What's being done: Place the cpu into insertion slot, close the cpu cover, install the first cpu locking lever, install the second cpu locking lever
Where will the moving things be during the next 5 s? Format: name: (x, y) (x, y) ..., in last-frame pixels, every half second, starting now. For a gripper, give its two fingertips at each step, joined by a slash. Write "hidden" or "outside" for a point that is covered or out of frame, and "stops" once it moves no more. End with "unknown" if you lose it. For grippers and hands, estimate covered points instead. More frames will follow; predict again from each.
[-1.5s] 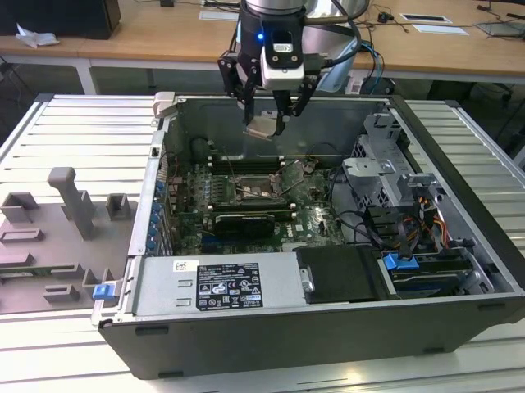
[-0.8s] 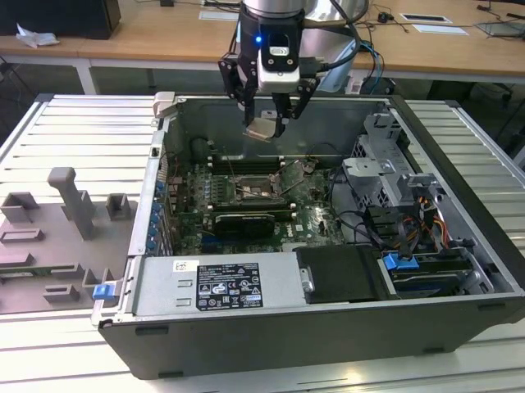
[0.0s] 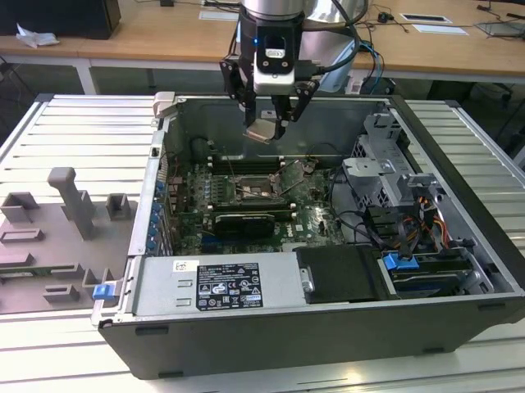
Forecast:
gripper: (277, 139)/(252, 129) (277, 139)/(252, 129) (277, 141)/(253, 129) (277, 142)/(254, 130) (277, 143)/(255, 130) (276, 144)/(255, 131) (275, 145)/(254, 131) (274, 146)/(254, 132) stops

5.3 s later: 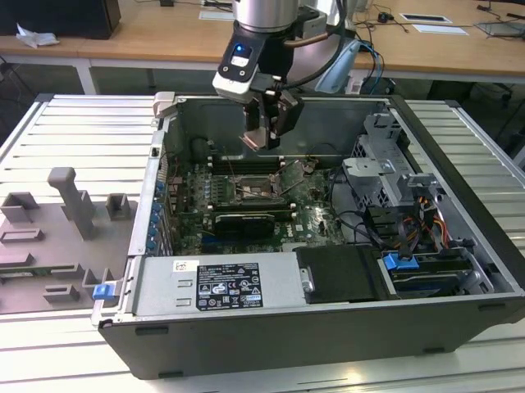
square silver CPU: (258, 139) (258, 142) (257, 145) (257, 148) (256, 151) (256, 153) (255, 153) (255, 154) (255, 154) (255, 156) (254, 160)
gripper: (270, 150)/(254, 135) (269, 154)/(255, 138) (268, 159)/(256, 142) (267, 163)/(257, 145) (266, 164)/(257, 147) (266, 165)/(256, 147) (265, 165)/(256, 148) (264, 166)/(256, 149) (264, 167)/(256, 149) (262, 168)/(256, 150) (260, 173)/(256, 155)

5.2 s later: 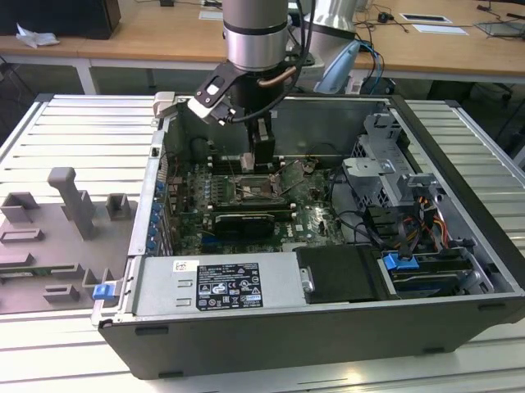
square silver CPU: (253, 162) (253, 165) (253, 168) (252, 170) (252, 173) (252, 174) (252, 175) (252, 176) (252, 177) (252, 180) (252, 182)
gripper: (260, 176)/(256, 158) (259, 181)/(256, 163) (259, 182)/(256, 165) (258, 185)/(255, 168) (258, 188)/(255, 170) (258, 188)/(255, 170) (258, 188)/(255, 170) (258, 189)/(254, 171) (257, 190)/(254, 172) (257, 193)/(254, 176) (256, 196)/(254, 179)

